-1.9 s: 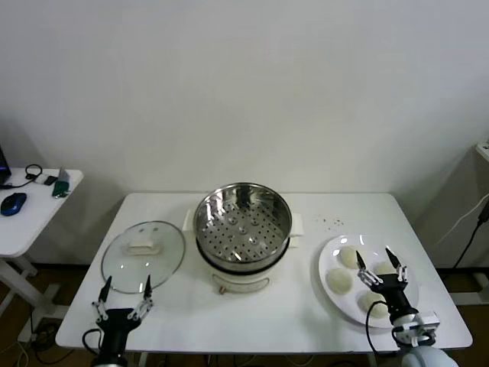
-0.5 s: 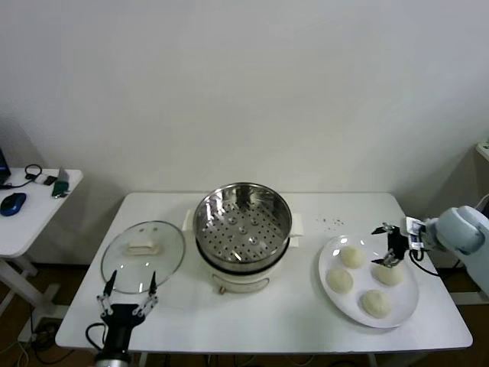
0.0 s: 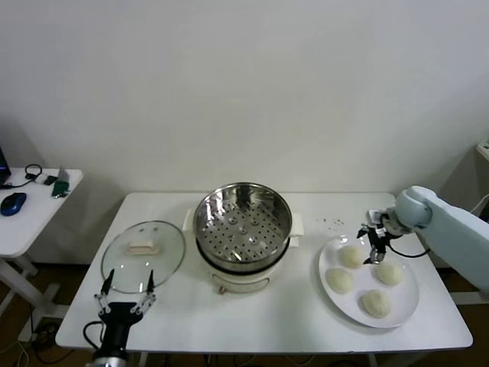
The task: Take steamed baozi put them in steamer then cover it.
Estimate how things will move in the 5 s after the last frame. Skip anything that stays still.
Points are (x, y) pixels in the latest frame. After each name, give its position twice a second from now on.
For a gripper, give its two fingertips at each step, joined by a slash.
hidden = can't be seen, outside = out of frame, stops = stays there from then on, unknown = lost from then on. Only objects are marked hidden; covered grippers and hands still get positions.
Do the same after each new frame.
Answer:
white baozi: (351, 257) (351, 257) (351, 257) (351, 254) (326, 225) (294, 189) (262, 186) (245, 203) (242, 210) stops
robot's right gripper: (357, 238)/(363, 263) (352, 243)/(360, 268) (349, 245)/(357, 268) (350, 244)/(357, 266) (336, 212)/(347, 233) (290, 170)/(310, 186) (247, 181)/(272, 188) (232, 203)/(256, 205) (230, 210)/(256, 211) (234, 201)/(261, 203) (266, 181)/(289, 199)

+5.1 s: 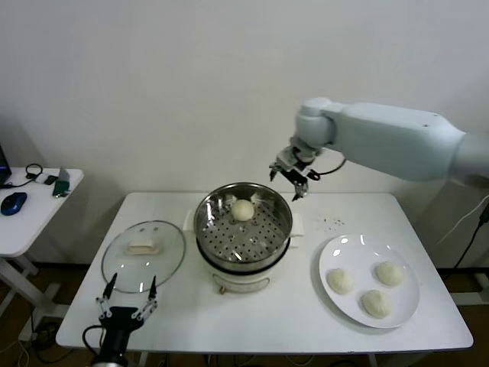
white baozi: (339, 281) (339, 281) (339, 281) (339, 281) (339, 281) (339, 280) (336, 253) (304, 211) (253, 201) (226, 225) (225, 234)
robot's left gripper: (116, 274)/(154, 276) (117, 275)/(154, 277) (114, 279)/(152, 281) (113, 282)/(151, 284) (113, 284)/(150, 285) (112, 285)/(149, 286) (112, 283)/(150, 284) (119, 282)/(156, 284) (118, 280)/(156, 282) stops
robot's right gripper: (277, 181)/(297, 203) (328, 213)/(338, 240) (343, 256)/(353, 284) (341, 268)/(349, 295) (338, 268)/(346, 295) (337, 268)/(344, 292) (335, 247)/(340, 270) (309, 190)/(313, 213) (252, 190)/(255, 213) (226, 215)/(230, 238) (223, 220)/(228, 245)

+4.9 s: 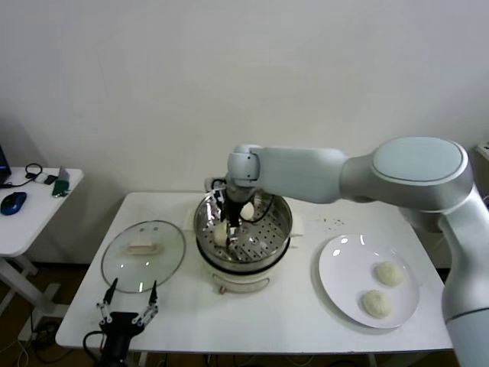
white baozi: (376, 304) (376, 304) (376, 304) (376, 304) (376, 304) (376, 304) (376, 304) (373, 294) (355, 244) (306, 208) (262, 220)
robot's right gripper: (223, 220)/(229, 245) (231, 209)/(239, 234) (289, 203)/(301, 230) (344, 242)/(357, 271) (366, 276)/(379, 306) (372, 285)/(386, 315) (371, 289)/(384, 317) (369, 286)/(382, 311) (347, 237)/(366, 258) (297, 202)/(323, 215) (252, 218)/(280, 220)

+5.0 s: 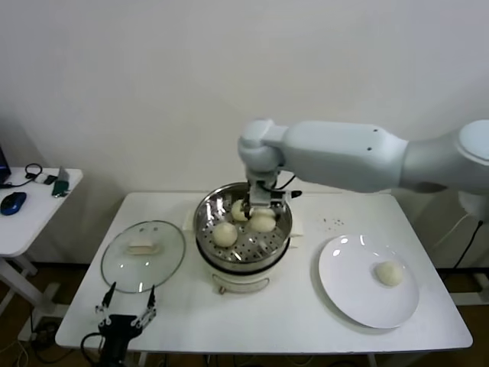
white baozi: (262, 220) (256, 234) (251, 247) stops
white baozi: (389, 273) (389, 273) (389, 273) (389, 273) (389, 273) (389, 273) (389, 273) (390, 273) (390, 273) (382, 264) (346, 215)
robot's left gripper: (115, 283)/(152, 285) (114, 284)/(151, 287) (112, 284)/(149, 286) (111, 282)/(148, 284) (116, 280)/(153, 283) (117, 280)/(154, 283) (121, 282)/(157, 285) (122, 282)/(158, 285) (122, 282)/(158, 285) (123, 281)/(159, 284) (131, 278)/(167, 282)
robot's right gripper: (252, 218)/(280, 220) (240, 242)/(267, 240) (238, 248)/(268, 245) (242, 222)/(273, 223) (294, 194)/(317, 215) (359, 226)/(372, 253) (386, 255)/(397, 282) (389, 259)/(399, 286) (388, 263)/(397, 287) (384, 258)/(390, 281) (355, 209)/(358, 231)

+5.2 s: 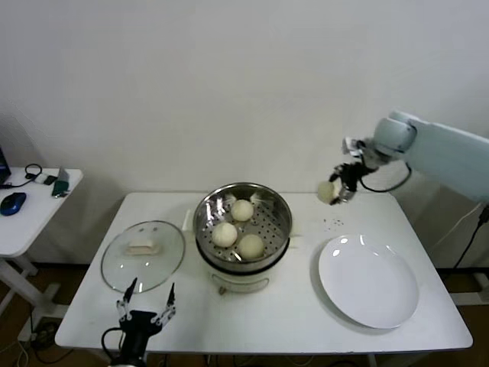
white baozi: (329, 192) (276, 193) (263, 214) (266, 223) stops
robot's left gripper: (136, 278)/(172, 283) (135, 281)/(171, 285) (132, 280)/(168, 284) (133, 280)/(169, 284) (132, 278)/(168, 283) (128, 272)/(164, 276) (123, 269)/(161, 273) (113, 264)/(151, 271) (113, 256)/(139, 274) (127, 249)/(137, 269) (135, 235)/(140, 253)
robot's right gripper: (332, 186)/(335, 207) (277, 184)/(280, 205) (267, 205)/(272, 226) (268, 211)/(274, 235) (267, 202)/(274, 226) (257, 174)/(257, 201) (282, 149)/(268, 173) (326, 154)/(303, 171) (362, 189)/(335, 197) (377, 217)/(349, 221) (381, 225)/(353, 228)

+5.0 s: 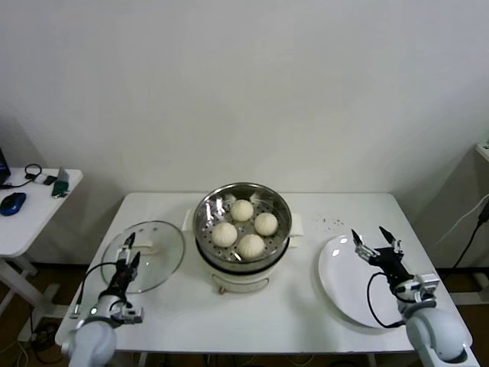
glass lid with white handle: (144, 257) (144, 257) (143, 255) (141, 255) (130, 251) (116, 239) (114, 222) (171, 208) (216, 209) (240, 215) (243, 220)
robot's left gripper: (135, 235)/(140, 253) (138, 227)/(142, 245) (142, 224)/(145, 240) (143, 231)/(144, 236) (138, 228)/(139, 230) (107, 217)/(108, 219) (111, 192)/(112, 194) (173, 172)/(174, 174) (217, 177)/(218, 179) (243, 187)/(243, 189) (245, 193)/(245, 195)
robot's right gripper: (381, 225)/(353, 228) (383, 229)/(354, 231) (380, 231)/(352, 234) (378, 233)/(349, 236) (379, 231)/(351, 235) (378, 228)/(349, 232) (369, 226)/(342, 231) (368, 225)/(340, 229) (369, 226)/(341, 230) stops

